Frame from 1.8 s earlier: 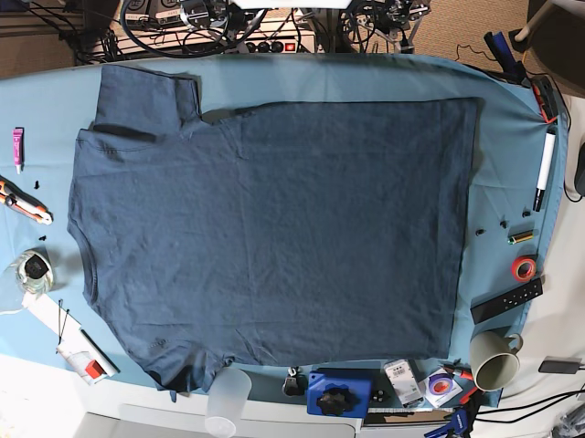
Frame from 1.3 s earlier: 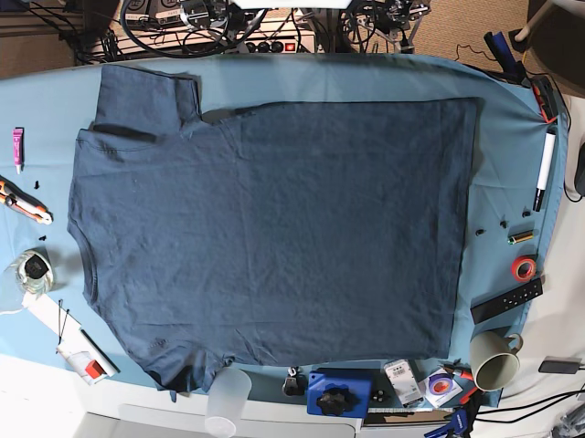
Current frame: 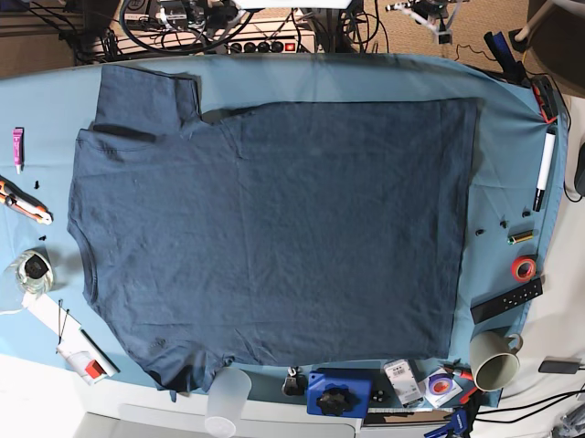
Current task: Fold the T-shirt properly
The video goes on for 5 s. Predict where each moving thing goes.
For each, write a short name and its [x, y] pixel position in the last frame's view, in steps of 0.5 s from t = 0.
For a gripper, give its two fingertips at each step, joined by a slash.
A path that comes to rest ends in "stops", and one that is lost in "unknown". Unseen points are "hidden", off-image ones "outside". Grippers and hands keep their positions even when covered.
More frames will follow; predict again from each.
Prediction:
robot's left gripper: [419, 24]/[418, 24] [435, 15]/[435, 15] [454, 20]/[453, 20] [464, 76]/[463, 76] [473, 97]/[452, 94] [475, 98]/[451, 94] [475, 100]/[451, 97] [482, 126]/[459, 126] [487, 132]/[469, 138] [496, 125]/[482, 131] [471, 127]/[460, 132]
robot's right gripper: [239, 12]/[239, 12] outside outside [100, 60]/[99, 60] [100, 78]/[75, 85] [102, 91]/[81, 93] [117, 87]/[102, 86] [150, 92]/[136, 91] stops

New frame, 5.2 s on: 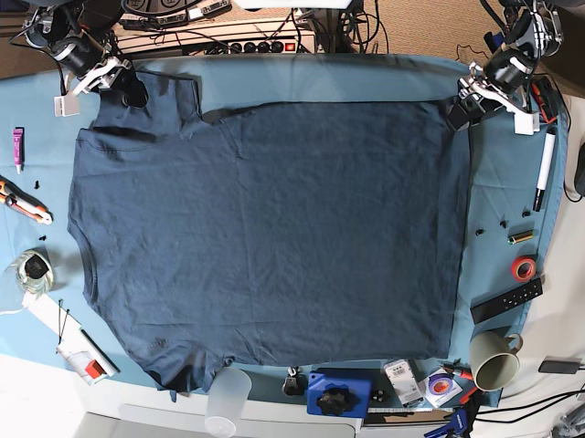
dark blue T-shirt: [265, 230] [265, 230] [271, 217] [269, 189] [271, 182] [270, 193] [269, 208] [267, 224] [266, 232] [264, 238] [263, 240]
robot's left gripper: [464, 124]/[455, 128] [460, 123]/[459, 123] [481, 110]/[480, 110] [485, 75]/[483, 75] [504, 85]/[503, 85] [495, 121]/[494, 121] [523, 168]/[522, 168] [502, 203]/[500, 203] [502, 218]/[500, 219] [489, 246]/[488, 246] [481, 246]/[480, 246]
robot's right gripper: [153, 89]/[139, 88] [147, 86]/[145, 86] [128, 81]/[128, 81] [114, 39]/[114, 39] [106, 53]/[106, 53] [102, 89]/[102, 89] [118, 139]/[117, 139] [114, 166]/[113, 166] [123, 199]/[122, 199] [123, 220]/[123, 220] [131, 232]/[131, 232]

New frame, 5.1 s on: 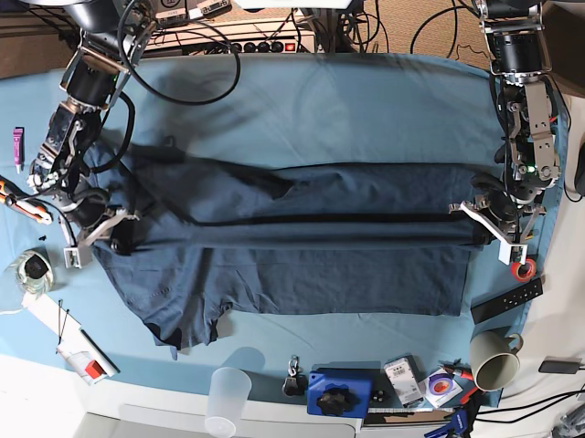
robot's left gripper: [481, 246]/[480, 246] [482, 245]/[480, 245] [490, 252]/[476, 253] [491, 259]/[476, 258] [519, 190]/[502, 189] [545, 164]/[528, 163] [538, 160]/[521, 160] [543, 182]/[525, 183] [507, 193]/[486, 196] [495, 192]/[482, 197] [466, 195]/[456, 201]
robot's right gripper: [130, 240]/[129, 240] [127, 250]/[126, 250] [119, 255]/[107, 255] [81, 256]/[71, 254] [73, 198]/[60, 194] [90, 180]/[77, 174] [121, 173]/[113, 165] [145, 184]/[136, 177] stops

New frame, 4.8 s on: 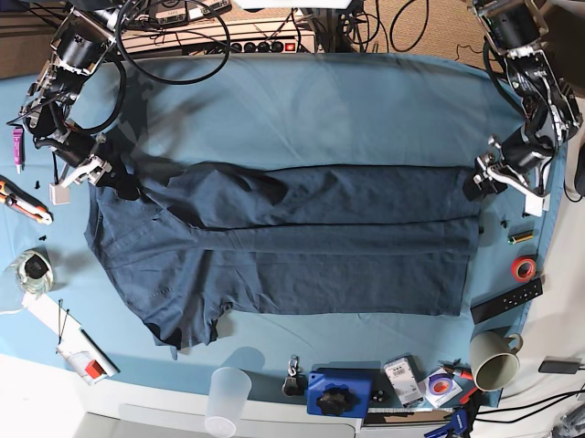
dark blue T-shirt: [263, 240] [268, 233] [272, 227] [276, 220] [274, 195] [274, 176] [274, 164] stops
robot's left gripper: [480, 194]/[469, 200] [460, 193]/[454, 196] [468, 183]/[467, 184] [484, 160]/[483, 160] [484, 132]/[482, 132] [485, 109]/[483, 109] [492, 98]/[490, 98] [498, 109]/[486, 108] [508, 151]/[492, 146] [509, 194]/[493, 190] [510, 195]/[494, 193]
robot's right gripper: [148, 181]/[138, 175] [148, 176]/[140, 172] [139, 170]/[138, 169] [123, 161]/[122, 161] [115, 128]/[114, 128] [118, 101]/[116, 100] [118, 98]/[117, 98] [109, 111]/[103, 110] [60, 125]/[54, 123] [57, 174]/[50, 173] [105, 259]/[95, 260]

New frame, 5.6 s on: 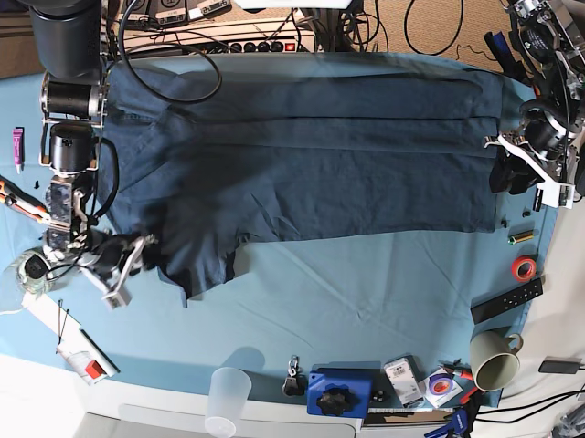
robot's left gripper: [511, 195]/[495, 193] [511, 195]/[495, 193] [511, 195]/[495, 193] [511, 195]/[495, 193] [510, 193]/[494, 192] [511, 191]/[495, 190] [511, 192]/[495, 190] [512, 194]/[496, 192] [492, 223]/[477, 221] [483, 223]/[471, 224] [474, 222]/[474, 222]
robot's right gripper: [152, 260]/[139, 265] [145, 243]/[144, 244] [150, 224]/[149, 225] [158, 185]/[156, 186] [152, 174]/[139, 179] [126, 218]/[107, 220] [144, 224]/[131, 220] [176, 229]/[164, 225] [176, 228]/[163, 224] [176, 228]/[163, 224] [170, 221]/[169, 221]

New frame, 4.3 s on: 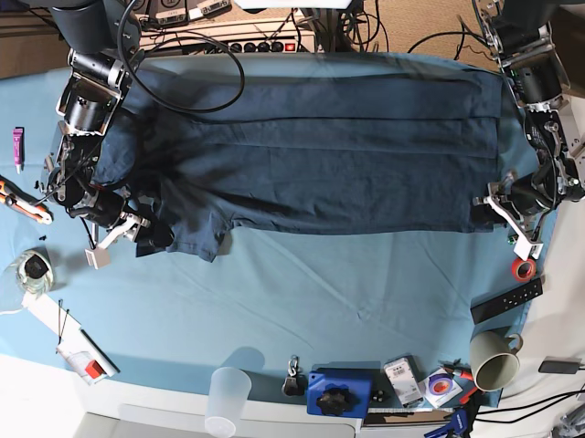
dark blue T-shirt: [281, 153] [282, 153] [281, 155] [282, 151] [283, 144] [282, 133] [280, 122] stops
robot's left gripper: [488, 223]/[475, 223] [474, 222]/[474, 222] [473, 218]/[472, 218] [489, 221]/[489, 221] [491, 194]/[491, 194] [490, 158]/[490, 158] [490, 150]/[489, 150] [489, 142]/[489, 142] [501, 141]/[482, 138] [484, 136]/[466, 137] [480, 135]/[470, 138]
robot's right gripper: [176, 228]/[163, 224] [171, 222]/[168, 221] [158, 240]/[157, 240] [153, 238]/[152, 238] [157, 208]/[156, 208] [130, 172]/[129, 173] [131, 134]/[130, 134] [123, 129]/[122, 130] [128, 127]/[116, 129] stops

